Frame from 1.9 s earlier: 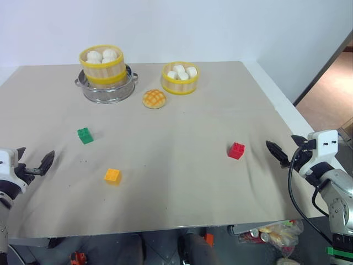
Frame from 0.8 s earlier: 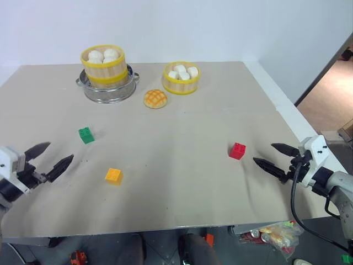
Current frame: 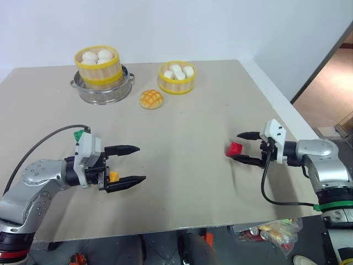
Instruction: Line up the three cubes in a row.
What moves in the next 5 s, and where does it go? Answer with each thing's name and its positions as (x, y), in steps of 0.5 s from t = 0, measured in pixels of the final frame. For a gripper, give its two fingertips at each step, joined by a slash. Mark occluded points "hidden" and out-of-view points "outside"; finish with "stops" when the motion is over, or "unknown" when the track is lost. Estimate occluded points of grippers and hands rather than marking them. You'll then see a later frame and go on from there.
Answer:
red toy brick: (234, 150) (232, 150) (199, 139) (185, 147) (178, 151) stops
green toy brick: (82, 137) (81, 138) hidden hidden (78, 139) (78, 139) (77, 139) (77, 139) (77, 139) (77, 139) (75, 137)
left gripper: (140, 149)/(146, 177) (144, 151)/(151, 179) (127, 141)/(140, 164) (117, 148)/(130, 168) (109, 153)/(123, 172) (112, 146)/(126, 166) (83, 124)/(105, 137) (60, 124)/(86, 125) (59, 130)/(83, 128) (62, 135)/(83, 134) (65, 137)/(81, 137)
right gripper: (237, 136)/(229, 156) (233, 142)/(228, 153) (197, 130)/(194, 144) (182, 139)/(182, 151) (174, 144)/(176, 156) (173, 133)/(177, 153) (172, 119)/(174, 144) (175, 119)/(174, 144) (177, 119)/(175, 144) stops

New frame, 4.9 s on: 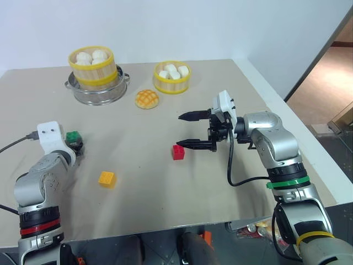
green toy brick: (74, 139) (75, 131) (127, 135) (153, 146) (156, 154) (155, 156) stops
left gripper: (65, 138)/(81, 139) (67, 132)/(83, 131) (122, 131)/(131, 139) (150, 139)/(155, 150) (153, 148)/(158, 159) (153, 149)/(157, 160) (151, 147)/(155, 169) (140, 127)/(147, 149) (112, 145)/(130, 157) (92, 161)/(118, 166) (100, 169)/(121, 173)
right gripper: (178, 118)/(176, 143) (179, 117)/(177, 142) (186, 116)/(183, 141) (191, 116)/(187, 140) (193, 116)/(189, 140) (194, 115)/(190, 139) (194, 115)/(190, 140) (196, 116)/(192, 141) (195, 120)/(193, 144) (193, 124)/(193, 149) (190, 130)/(193, 158)

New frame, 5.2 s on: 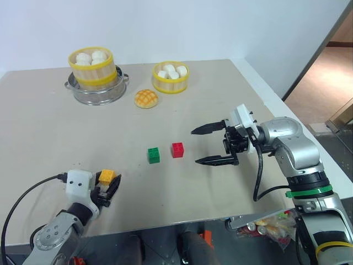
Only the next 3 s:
yellow toy brick: (108, 177) (109, 165) (117, 161) (124, 159) (129, 158) stops
left gripper: (101, 172)/(121, 174) (105, 159)/(120, 163) (116, 154)/(127, 162) (125, 153)/(132, 163) (132, 151)/(137, 163) stops
right gripper: (190, 132)/(195, 161) (190, 131)/(194, 160) (190, 129)/(193, 157) stops

